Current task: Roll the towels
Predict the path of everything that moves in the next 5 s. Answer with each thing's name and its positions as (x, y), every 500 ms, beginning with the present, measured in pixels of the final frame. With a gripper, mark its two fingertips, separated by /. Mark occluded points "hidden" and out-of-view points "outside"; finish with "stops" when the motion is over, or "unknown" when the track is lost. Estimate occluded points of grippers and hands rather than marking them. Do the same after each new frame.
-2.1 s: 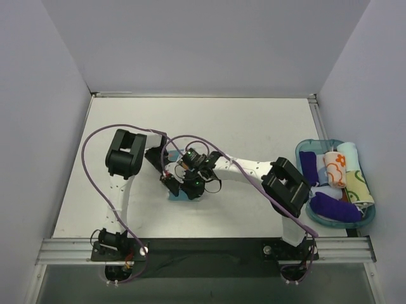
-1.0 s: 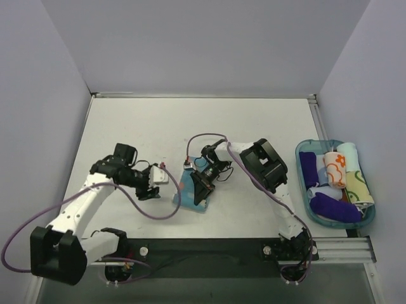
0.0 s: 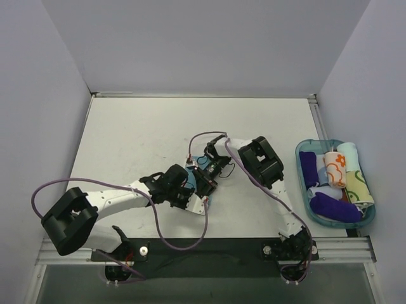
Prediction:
light blue patterned towel: (197, 184) (192, 186) (191, 185) (190, 185) (188, 183) (188, 187) (189, 193) (192, 196) (192, 196) (192, 194) (193, 190)
robot's left gripper: (192, 201)/(191, 204) (190, 204)/(190, 205) (189, 199)/(189, 199) (189, 198)/(189, 198) (187, 197)/(187, 196) (163, 175)/(165, 177) (157, 182)/(160, 194) (183, 197)/(179, 213) (187, 198)/(183, 210) (190, 192)/(185, 209) (187, 199)/(186, 202)
robot's right gripper: (198, 200)/(200, 201) (218, 166)/(223, 163) (226, 191)/(230, 184) (204, 205)/(205, 190) (196, 198)/(196, 196) (195, 199)/(196, 197) (194, 203)/(195, 203) (196, 204)/(197, 204) (197, 202)/(198, 202) (197, 201)/(199, 201) (196, 197)/(200, 198)

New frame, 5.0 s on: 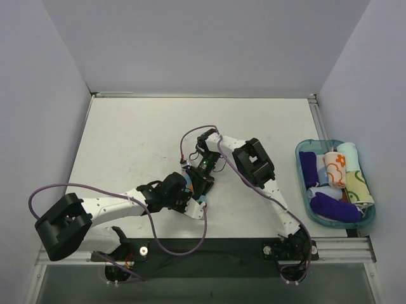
robot's left gripper: (188, 199)/(187, 202) (187, 197)/(186, 201) (188, 193)/(188, 195) (188, 191)/(189, 191) (189, 190)/(189, 190) (186, 189)/(187, 188) (154, 156)/(157, 159) (152, 162)/(156, 179) (188, 185)/(183, 204) (194, 187)/(192, 195) (192, 194)/(190, 199)
robot's right gripper: (196, 198)/(200, 199) (209, 170)/(216, 171) (234, 158)/(241, 155) (208, 184)/(212, 167) (196, 196)/(193, 182) (195, 191)/(194, 184) (200, 196)/(201, 191) (199, 191)/(200, 190) (199, 194)/(200, 194) (199, 195)/(201, 194) (212, 170)/(216, 169)

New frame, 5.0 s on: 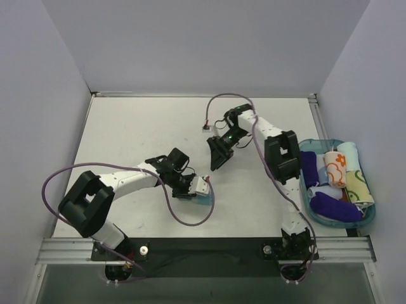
light blue patterned towel: (195, 196) (195, 191) (194, 196) hidden hidden (190, 198) (201, 191) (242, 166) (297, 160) (319, 172) (320, 175)
robot's left gripper: (192, 194)/(190, 199) (192, 190)/(192, 193) (190, 196)/(190, 197) (189, 197)/(189, 198) (189, 196)/(189, 197) (187, 195)/(187, 196) (163, 162)/(166, 169) (162, 135)/(170, 150) (174, 143)/(185, 154) (170, 143)/(183, 154) (167, 145)/(181, 155)
robot's right gripper: (212, 170)/(216, 168) (237, 178)/(240, 171) (219, 207)/(219, 196) (195, 202)/(196, 186) (194, 205)/(194, 190) (193, 198)/(193, 193) (197, 200)/(198, 195) (234, 160)/(239, 156) (308, 162)/(315, 162) (318, 177)/(325, 177) (311, 176)/(326, 178)

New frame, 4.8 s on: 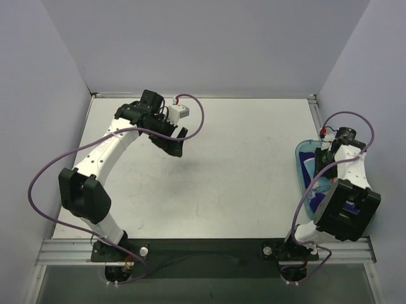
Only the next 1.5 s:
robot's left gripper: (168, 144)/(181, 155) (164, 141)/(178, 151) (135, 129)/(152, 132) (122, 160)/(140, 167)
robot's right gripper: (316, 177)/(322, 177) (309, 172)/(328, 175) (291, 148)/(315, 148) (246, 173)/(265, 167)

